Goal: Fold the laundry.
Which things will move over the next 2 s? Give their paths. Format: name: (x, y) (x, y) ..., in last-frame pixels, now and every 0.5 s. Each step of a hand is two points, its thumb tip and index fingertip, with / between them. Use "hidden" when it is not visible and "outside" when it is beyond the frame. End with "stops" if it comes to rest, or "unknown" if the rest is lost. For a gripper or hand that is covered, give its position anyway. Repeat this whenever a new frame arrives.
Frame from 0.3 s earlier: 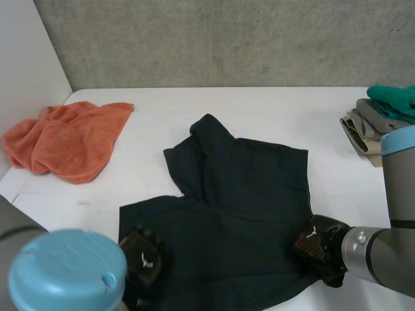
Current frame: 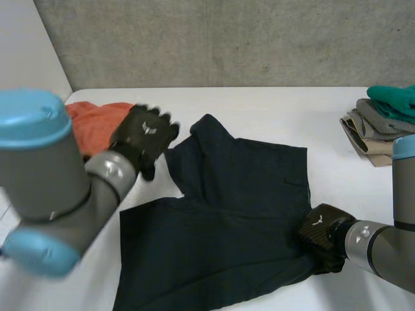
black shorts: (217, 224) (217, 222) (216, 221) (214, 216) (214, 211)
left robot hand: (148, 178)/(176, 126) (157, 167)/(173, 141) (153, 165)/(164, 148) (142, 214)/(155, 188) (146, 279)/(158, 249)
right robot hand: (311, 255)/(299, 241) (311, 256)/(298, 242) (311, 254)/(298, 240) (307, 239)/(296, 223) (301, 221)/(292, 203)

